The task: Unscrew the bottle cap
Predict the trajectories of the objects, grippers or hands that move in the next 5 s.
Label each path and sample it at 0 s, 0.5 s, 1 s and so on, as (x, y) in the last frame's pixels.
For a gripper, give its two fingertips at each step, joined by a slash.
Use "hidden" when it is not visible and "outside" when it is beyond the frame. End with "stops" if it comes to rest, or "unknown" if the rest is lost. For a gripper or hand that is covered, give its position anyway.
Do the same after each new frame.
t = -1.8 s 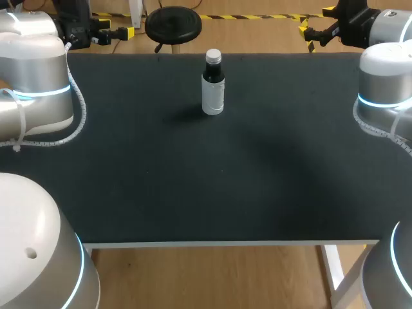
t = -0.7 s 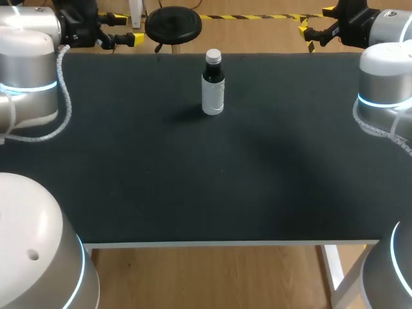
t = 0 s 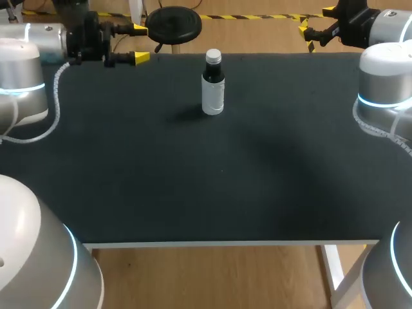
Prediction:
robot's left gripper: (148, 31)/(150, 52) (163, 44)/(160, 63) (181, 50)/(178, 65) (189, 49)/(185, 65) (193, 49)/(188, 65) (203, 50)/(199, 67) (214, 49)/(209, 67) (219, 48)/(214, 66) (221, 51)/(215, 68) (225, 53)/(219, 71) (227, 55)/(220, 72)

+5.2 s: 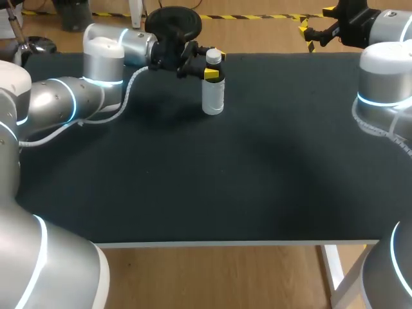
robot's right gripper: (299, 28)/(321, 12) (299, 28)/(321, 12) (299, 28)/(321, 12) (299, 28)/(321, 12) (299, 28)/(321, 12) (299, 28)/(321, 12) (299, 28)/(321, 12) (288, 34)/(304, 14) (297, 36)/(303, 14) (297, 35)/(298, 13) (269, 42)/(271, 19)

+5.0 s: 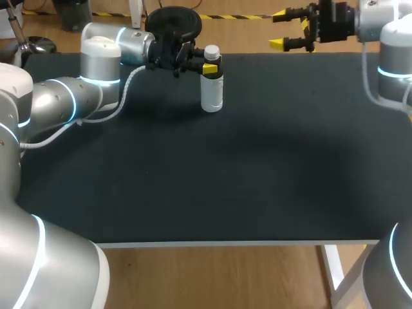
robot's right gripper: (267, 42)/(269, 20) (240, 53)/(245, 30) (229, 60)/(236, 39) (229, 60)/(237, 38) (212, 63)/(225, 45) (200, 64)/(214, 48) (196, 64)/(211, 48) (201, 63)/(218, 46) (197, 63)/(213, 47) (195, 64)/(210, 47) (199, 62)/(215, 44)

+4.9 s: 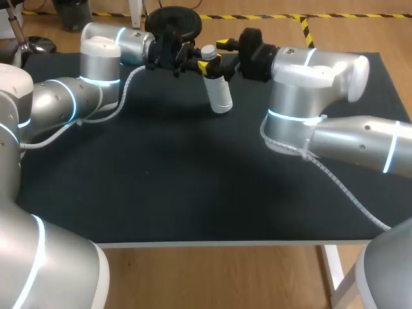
robot's right gripper: (198, 63)/(214, 45) (195, 61)/(213, 43) (194, 59)/(212, 42) (199, 55)/(209, 45) (207, 51)/(207, 51) (199, 58)/(211, 47) (191, 58)/(211, 41) (191, 55)/(212, 39) (193, 55)/(213, 40) (199, 51)/(208, 44) (198, 52)/(207, 45)

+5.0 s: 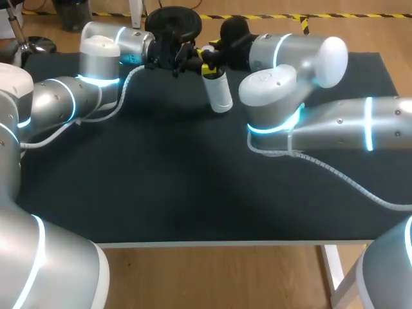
robot's right gripper: (198, 52)/(207, 45) (202, 54)/(211, 48) (201, 55)/(209, 49) (207, 54)/(211, 48) (207, 55)/(208, 48) (208, 57)/(206, 50) (209, 58)/(204, 51) (211, 59)/(205, 52) (214, 64)/(200, 49) (215, 60)/(201, 44) (212, 51)/(202, 35)

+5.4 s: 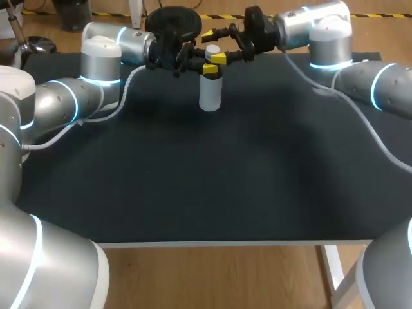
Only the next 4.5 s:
white bottle cap: (212, 52) (212, 52) (212, 52) (213, 51) (213, 51) (213, 52) (214, 50) (224, 48) (242, 51) (252, 52)
robot's right gripper: (209, 58)/(200, 41) (208, 60)/(206, 44) (203, 58)/(209, 43) (203, 52)/(208, 45) (202, 52)/(209, 46) (204, 54)/(208, 46) (206, 53)/(207, 45) (213, 47)/(210, 39) (229, 39)/(226, 32) (250, 68)/(249, 61)

